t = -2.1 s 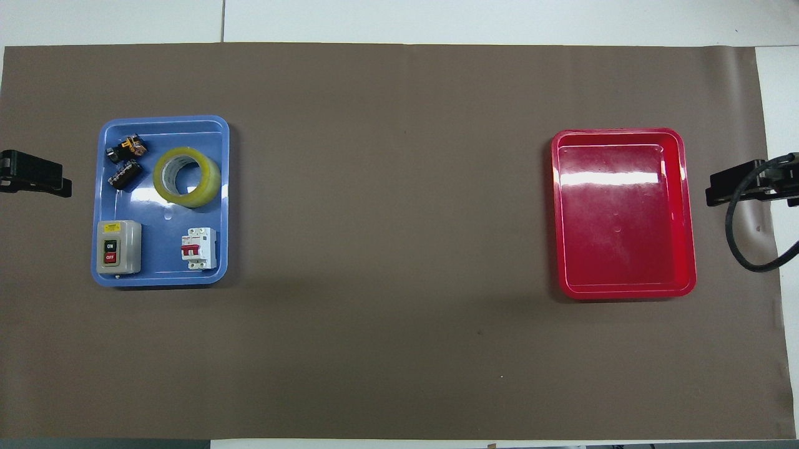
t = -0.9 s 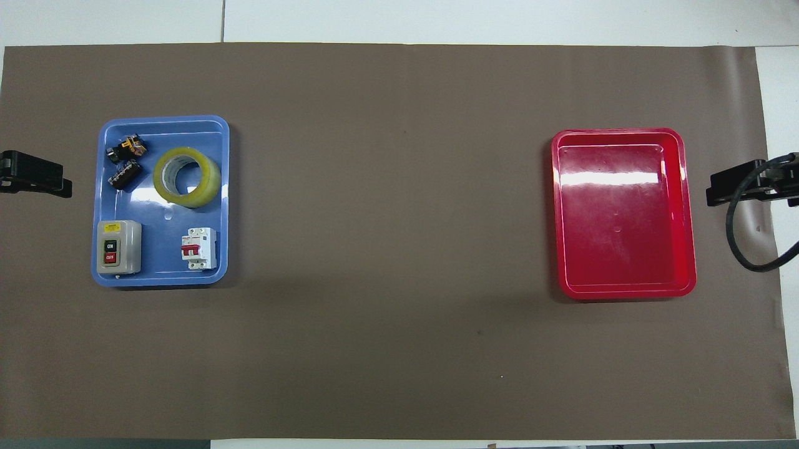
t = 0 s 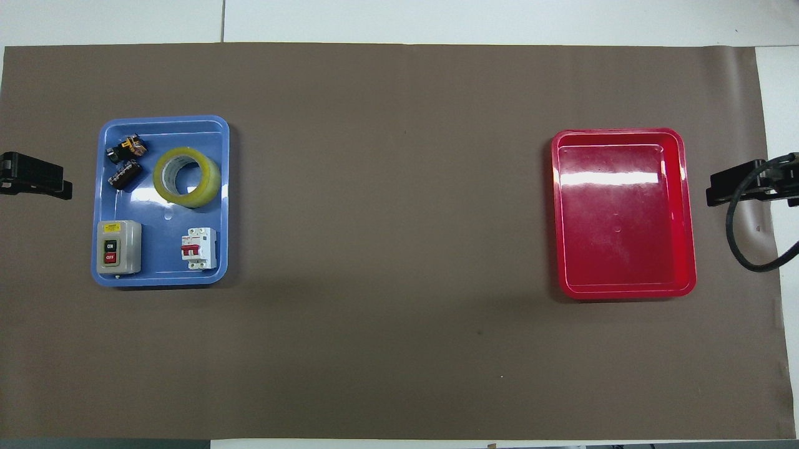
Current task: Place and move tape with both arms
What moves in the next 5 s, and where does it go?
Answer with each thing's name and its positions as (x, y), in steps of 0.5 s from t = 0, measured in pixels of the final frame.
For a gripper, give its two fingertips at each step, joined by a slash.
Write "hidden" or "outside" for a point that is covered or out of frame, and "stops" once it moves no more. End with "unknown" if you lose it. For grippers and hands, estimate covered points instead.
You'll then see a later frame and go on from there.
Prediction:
yellow tape roll: (187, 177) (187, 177) (187, 177) (187, 177) (187, 177) (187, 177) (184, 173) (189, 157) (286, 166) (372, 198) (397, 215)
robot's left gripper: (62, 190)/outside (66, 184)/outside (107, 166)/(44, 171) (155, 152)/(104, 157) (169, 158)/(122, 163) (181, 176)/(140, 181) (167, 176)/(157, 177) (155, 158)/(143, 160) (271, 170)/(260, 174) (358, 203)/(348, 207) (376, 216)/(367, 220)

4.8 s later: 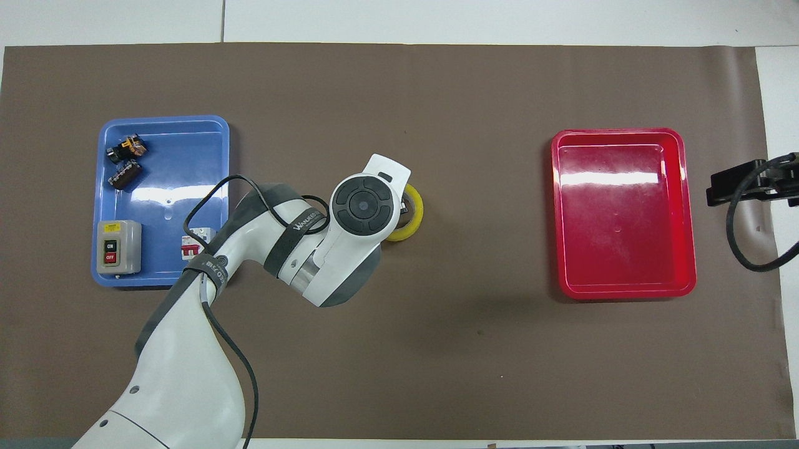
yellow tape roll: (393, 212) (404, 221) (408, 225) (409, 227) (409, 227) (409, 227) (409, 227) (409, 227) (409, 227) (411, 234) (446, 215)
robot's left gripper: (375, 215)/(366, 219) (385, 223)/(376, 226) (395, 228)/(383, 232) (386, 196)/(341, 211) (295, 169)/(244, 182) (176, 153)/(118, 166) (99, 154)/(32, 167) (58, 169)/outside (63, 173)/outside (61, 186)/outside (60, 188)/outside
robot's right gripper: (789, 198)/(713, 198) (789, 198)/(713, 198) (789, 198)/(713, 198) (789, 198)/(713, 198) (778, 201)/(704, 202) (633, 184)/(572, 194) (490, 196)/(440, 207) (449, 215)/(407, 228) (450, 221)/(412, 240) (439, 227)/(423, 235) (471, 200)/(460, 202)

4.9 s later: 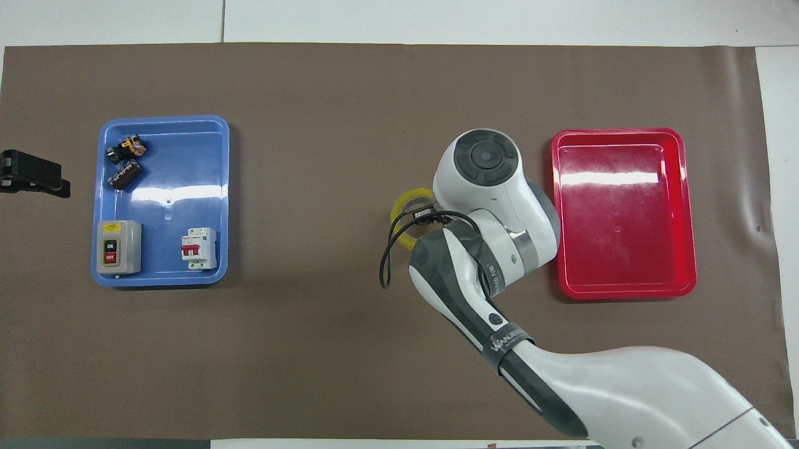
yellow tape roll: (423, 220) (555, 191) (624, 194) (626, 212) (618, 216) stops
robot's right gripper: (454, 211)/(444, 214) (595, 171)/(583, 174) (657, 185)/(647, 190) (647, 205)/(638, 209) (641, 206)/(631, 210) (674, 175)/(631, 188) (718, 176)/(658, 180) outside/(728, 187) (797, 200)/(724, 190) stops

